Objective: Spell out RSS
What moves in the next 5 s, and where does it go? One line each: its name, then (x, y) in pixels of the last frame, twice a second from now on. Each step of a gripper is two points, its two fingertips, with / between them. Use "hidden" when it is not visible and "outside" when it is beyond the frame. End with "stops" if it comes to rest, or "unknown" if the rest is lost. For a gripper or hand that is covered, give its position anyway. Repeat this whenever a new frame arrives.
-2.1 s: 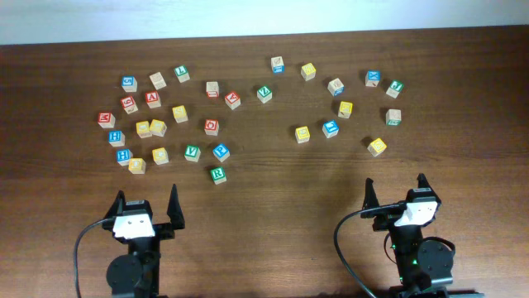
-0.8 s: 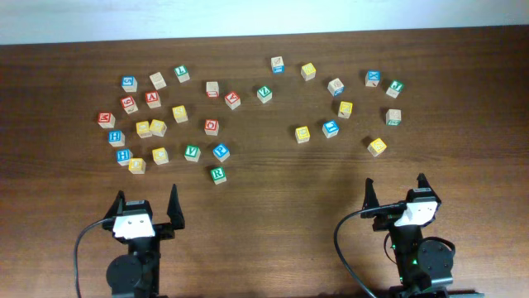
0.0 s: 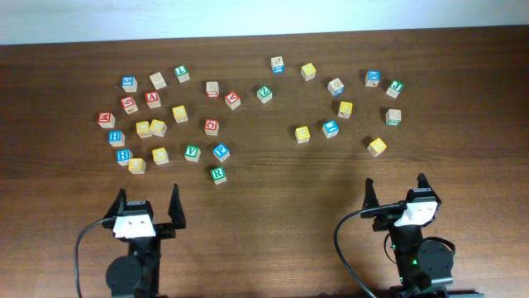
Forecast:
green R block: (218, 175) (218, 175) (218, 175) (218, 175) (220, 177) (224, 180) (228, 184) (249, 189) stops
robot's left gripper: (124, 191)/(170, 187) (149, 122)/(198, 145) (208, 159)/(249, 158) (202, 175)/(242, 166) (208, 177)/(231, 171) (212, 176)/(227, 173) (224, 182)/(232, 180) (251, 190)/(258, 190) (249, 185)/(257, 185) stops

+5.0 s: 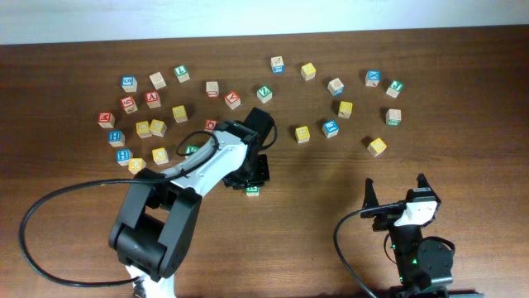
yellow S block: (179, 114) (179, 114) (179, 114) (179, 114) (179, 114) (179, 114) (179, 114) (184, 113) (184, 113) (239, 136) (282, 174)
robot's left gripper: (246, 185)/(257, 184) (241, 156)/(260, 154) (130, 138)/(164, 116) (163, 108)/(195, 99) (176, 101)/(208, 94) (166, 110)/(192, 104) (174, 116)/(190, 112) (176, 111)/(187, 108) (178, 113)/(187, 111) (217, 111)/(223, 108) (290, 182)/(297, 183)

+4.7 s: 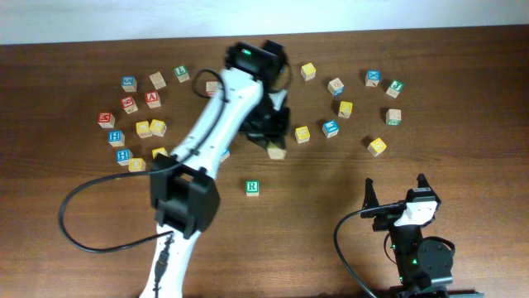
yellow S block: (276, 151) (285, 190) (273, 184) (269, 185) stops
robot's left gripper: (269, 145)/(277, 144) (282, 187)/(289, 188) (265, 180)/(275, 180) (263, 186)/(270, 186) (263, 188)/(275, 188) (225, 119)/(262, 112) (184, 108)/(220, 97) (166, 112)/(201, 98) stops
robot's right gripper: (369, 180)/(411, 177) (369, 180)/(411, 177) (369, 180)/(411, 177) (369, 180)/(411, 177) (369, 180)/(411, 177) (369, 180)/(411, 177) (369, 180)/(411, 177) (362, 189)/(401, 163) (356, 126)/(396, 115) (367, 145)/(389, 139) (364, 149)/(383, 144)

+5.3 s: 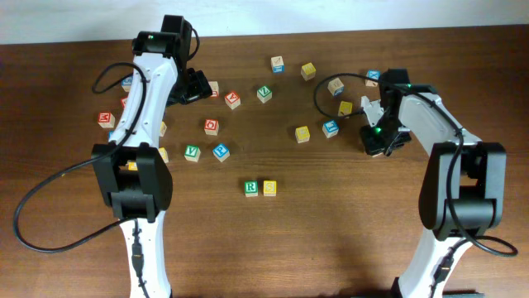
green R block: (251, 189) (251, 189) (251, 189) (251, 189) (251, 189) (251, 189) (251, 189) (252, 189) (255, 189) (267, 190) (274, 192)
yellow S block: (269, 188) (269, 188) (269, 188) (269, 188) (269, 188) (269, 188) (269, 188) (269, 188) (269, 188) (280, 189) (286, 190)
yellow S block: (376, 148) (344, 165) (312, 182) (309, 187) (308, 187) (308, 187) (308, 187) (307, 187) (303, 187) stops
robot's left gripper: (166, 112)/(201, 98) (166, 112)/(201, 98) (166, 112)/(201, 98) (166, 112)/(201, 98) (166, 112)/(201, 98) (181, 122)/(215, 110) (190, 172)/(232, 168) (228, 190)/(228, 190) (244, 189)/(244, 189) (255, 190)/(255, 190) (266, 189)/(266, 189)
robot's right gripper: (367, 152)/(378, 149) (318, 179)/(326, 179) (302, 182)/(309, 181) (300, 191)/(310, 190) (307, 144)/(339, 143) (363, 119)/(402, 127) (356, 141)/(392, 149) (321, 187)/(321, 187) (313, 192)/(313, 192) (311, 191)/(311, 191) (308, 191)/(309, 191)

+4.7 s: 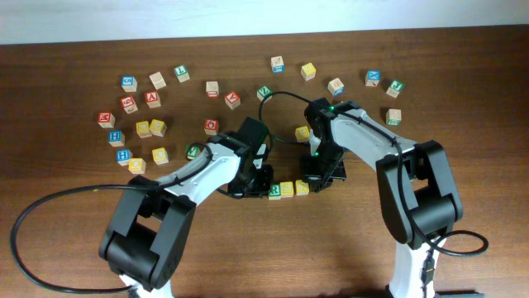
robot's left gripper: (264, 194)/(264, 194) (264, 192)/(264, 192) (264, 191)/(264, 191) (245, 203)/(245, 203) (261, 212)/(261, 212) (262, 210)/(262, 210) (262, 210)/(262, 210) (263, 209)/(263, 209) (265, 202)/(265, 202) (257, 192)/(257, 192) (262, 197)/(262, 197)
robot's right gripper: (310, 190)/(311, 190) (306, 190)/(306, 190) (307, 191)/(307, 191) (308, 166)/(308, 166) (296, 174)/(296, 174) (296, 176)/(296, 176) (294, 179)/(294, 179) (299, 183)/(299, 183) (309, 183)/(310, 183) (308, 191)/(308, 191) (303, 186)/(303, 186)

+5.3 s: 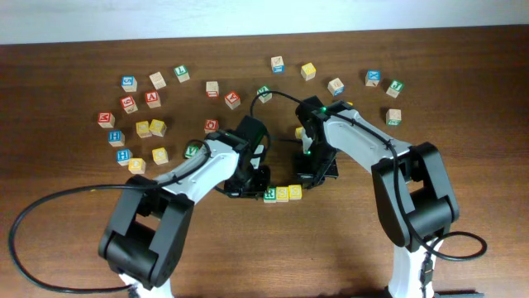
robot's left gripper: (260, 195)/(260, 195) (248, 200)/(248, 200) (267, 211)/(267, 211) (267, 209)/(267, 209) (255, 190)/(255, 190) (229, 183)/(229, 183) (229, 183)/(229, 183) (229, 183)/(229, 183) (229, 183)/(229, 183) (246, 193)/(246, 193) (256, 196)/(256, 196)
robot's right gripper: (302, 188)/(303, 188) (330, 175)/(333, 176) (331, 174)/(334, 175) (331, 174)/(334, 175) (304, 168)/(305, 168) (292, 179)/(292, 179) (295, 183)/(295, 183) (295, 184)/(295, 184) (294, 183)/(295, 183) (315, 184)/(315, 184) (301, 192)/(302, 192)

